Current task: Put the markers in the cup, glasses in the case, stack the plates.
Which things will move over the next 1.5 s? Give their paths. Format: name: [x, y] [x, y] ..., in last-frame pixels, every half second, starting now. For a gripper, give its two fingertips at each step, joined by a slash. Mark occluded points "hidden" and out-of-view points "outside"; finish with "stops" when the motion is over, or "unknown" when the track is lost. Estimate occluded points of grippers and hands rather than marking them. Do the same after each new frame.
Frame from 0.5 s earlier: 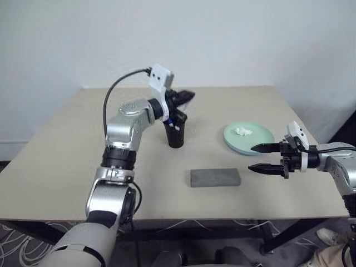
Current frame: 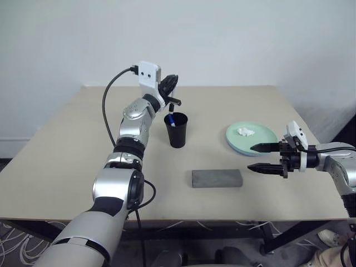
white marker with black cap: [172, 98] [173, 111] [173, 119] [172, 125]
left gripper: [175, 75]/[178, 76] [174, 85]/[182, 88] [172, 89]/[186, 95] [165, 90]/[183, 100]

